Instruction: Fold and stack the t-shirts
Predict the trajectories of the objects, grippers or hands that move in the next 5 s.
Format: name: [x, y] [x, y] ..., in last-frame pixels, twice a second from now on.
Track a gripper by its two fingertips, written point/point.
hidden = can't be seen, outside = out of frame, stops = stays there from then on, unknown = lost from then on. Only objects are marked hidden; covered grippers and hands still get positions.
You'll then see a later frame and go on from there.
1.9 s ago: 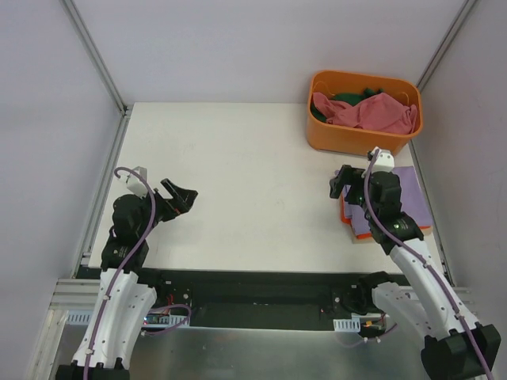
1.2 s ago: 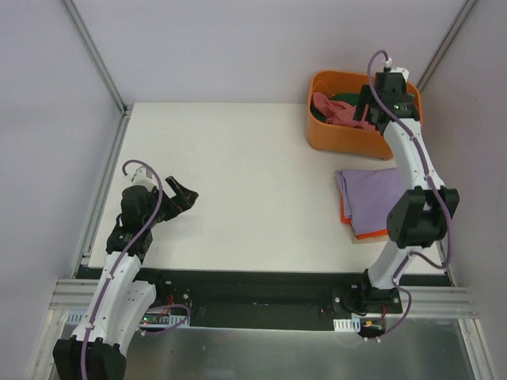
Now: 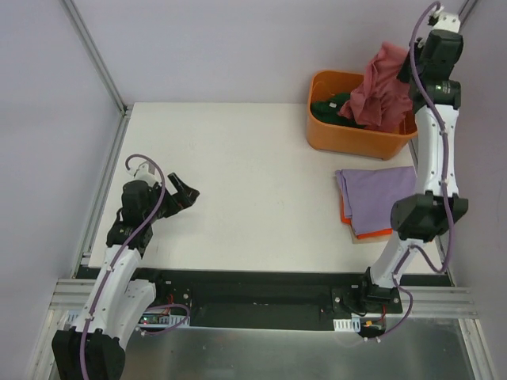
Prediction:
pink t-shirt: [382, 90] [288, 107] [230, 170] [236, 199] [236, 199] [236, 200] [234, 204] stops
robot's left gripper: [177, 200]/[197, 191] [178, 198]/[197, 189] [158, 221]/[176, 201] [157, 228]/[175, 207] [174, 200]/[191, 184] [186, 186]/[186, 186] [179, 205]/[179, 205] [176, 214]/[176, 214] stops
robot's right gripper: [407, 67]/[408, 67] [308, 51]/[309, 50] [270, 159]/[290, 156] [280, 186]/[307, 181] [262, 204]/[287, 194] [268, 207]/[293, 197] [246, 203]/[269, 192] [242, 204]/[261, 195] [242, 195]/[260, 188] [253, 192]/[255, 191] [282, 186]/[282, 186]

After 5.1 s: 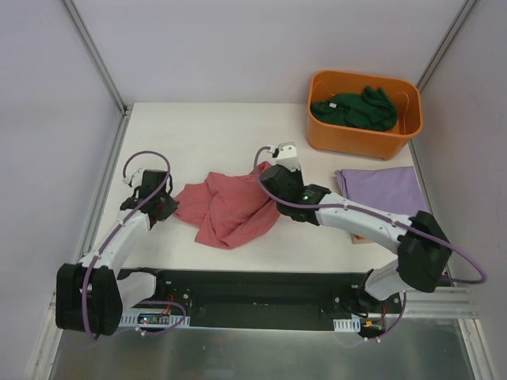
pink t-shirt: [231, 207] [243, 201] [253, 196] [244, 219] [242, 225] [242, 225] [242, 225] [242, 225] [239, 212] [236, 199] [230, 160]
robot's left gripper: [172, 207]/[172, 207] [150, 177]/[150, 177] [121, 170]/[121, 170] [117, 169]/[117, 169] [152, 208]/[152, 208] [154, 209]/[154, 209] [155, 210]/[155, 210] [156, 210]/[156, 210] [155, 209]/[155, 209] [144, 164]/[144, 164] [56, 111]/[56, 111]
robot's right gripper: [292, 179]/[292, 179] [350, 171]/[350, 171] [391, 170]/[391, 170] [386, 163]/[386, 163] [313, 190]/[338, 185] [244, 254]/[260, 241] [245, 261]/[258, 254] [247, 258]/[254, 255] [265, 242]/[265, 242] [316, 166]/[316, 166] [395, 119]/[395, 119]

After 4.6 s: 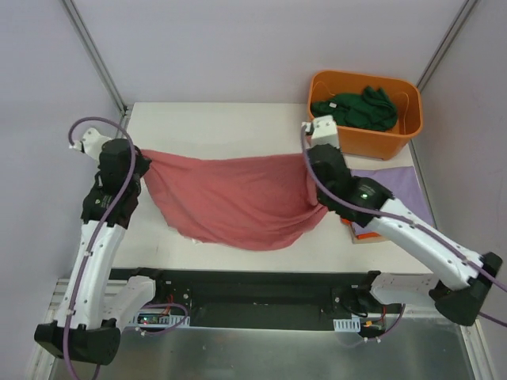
pink t-shirt: [235, 198] [230, 155] [214, 209] [223, 215] [230, 214] [231, 214] [231, 213] [222, 195] [215, 180] stops
robot's left gripper: [138, 154]/[138, 154] [31, 111]/[31, 111] outside [134, 102]/[161, 93] [138, 154]/[165, 142] [157, 198]/[181, 185] [153, 188]/[175, 176] [148, 161]/[169, 150] [149, 139]/[170, 128] [138, 164]/[161, 146] [159, 258]/[177, 234]
robot's right gripper: [324, 154]/[324, 154] [412, 120]/[412, 120] [386, 98]/[386, 98] [283, 123]/[299, 116] [278, 160]/[305, 152] [275, 207]/[300, 202] [263, 194]/[286, 188] [249, 167]/[270, 163] [249, 161]/[270, 158] [262, 182]/[286, 174] [281, 210]/[305, 204]

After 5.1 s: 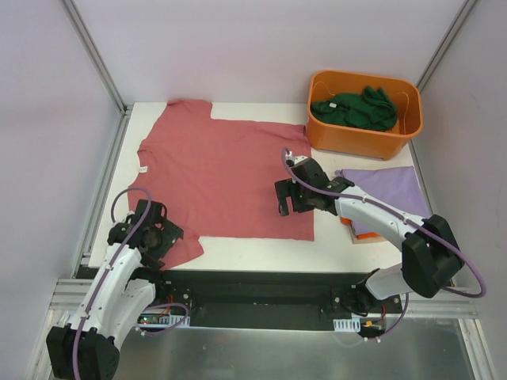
pink t-shirt: [215, 180] [215, 180] [215, 180] [215, 180] [215, 180] [215, 180] [215, 181] [217, 183] [221, 187] [223, 183] [227, 172]
robot's left gripper: [163, 263]/[179, 239] [164, 269]/[172, 253] [166, 270]/[171, 261] [168, 261]/[169, 261] [168, 254]/[168, 254] [168, 252]/[168, 252] [167, 252]/[167, 252] [159, 248]/[159, 248] [159, 251]/[159, 251] [166, 220]/[166, 220] [170, 182]/[170, 182]
robot's right gripper: [280, 210]/[305, 204] [281, 213]/[305, 206] [285, 209]/[310, 204] [289, 211]/[314, 206] [301, 236]/[326, 234] [303, 237]/[318, 238] [309, 236]/[311, 236] [307, 245]/[307, 245] [308, 251]/[308, 251] [305, 232]/[305, 232] [307, 205]/[307, 205]

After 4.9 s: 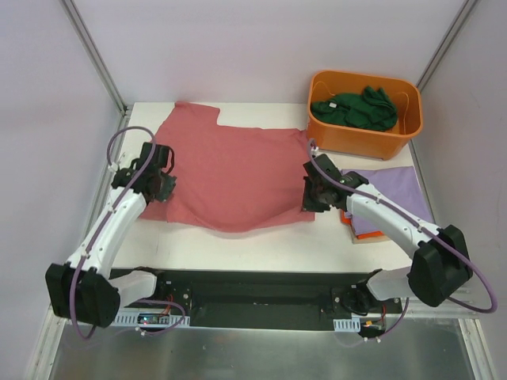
pink t-shirt: [227, 173] [227, 169] [227, 167] [227, 168] [227, 168] [226, 182] [231, 201] stops
robot's left gripper: [170, 189]/[170, 189] [174, 166]/[174, 166] [177, 162]/[177, 162] [167, 162]/[187, 146] [160, 194]/[178, 176] [159, 228]/[175, 207] [159, 242]/[174, 217] [184, 232]/[203, 212] [193, 219]/[211, 199] [210, 182]/[230, 166] [192, 194]/[215, 180]
robot's right gripper: [305, 209]/[305, 209] [308, 196]/[308, 196] [311, 192]/[312, 192] [299, 179]/[324, 183] [274, 205]/[297, 206] [282, 217]/[306, 217] [293, 229]/[316, 229] [289, 224]/[312, 224] [292, 225]/[316, 224] [298, 222]/[322, 221] [299, 222]/[323, 220]

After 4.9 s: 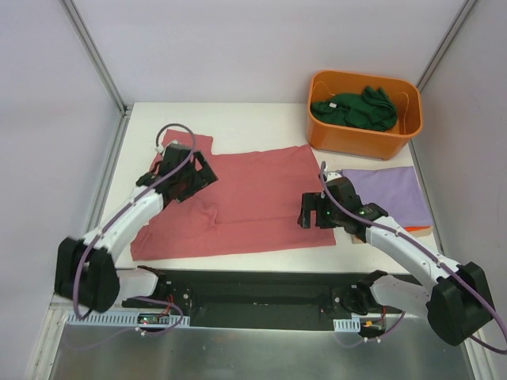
robot's left gripper: [194, 191]/[216, 177] [211, 217]/[235, 206] [213, 216]/[236, 206] [196, 223]/[220, 211] [192, 231]/[215, 218] [191, 235]/[213, 221] [186, 236]/[209, 222] [165, 165]/[187, 149] [153, 130]/[173, 120] [164, 139]/[177, 135] [172, 139]/[173, 139]
robot's right gripper: [299, 221]/[323, 220] [300, 225]/[324, 224] [300, 228]/[324, 227] [289, 230]/[313, 229] [292, 244]/[316, 245] [292, 243]/[316, 245] [297, 236]/[322, 238] [294, 182]/[321, 181] [289, 175]/[315, 170] stops

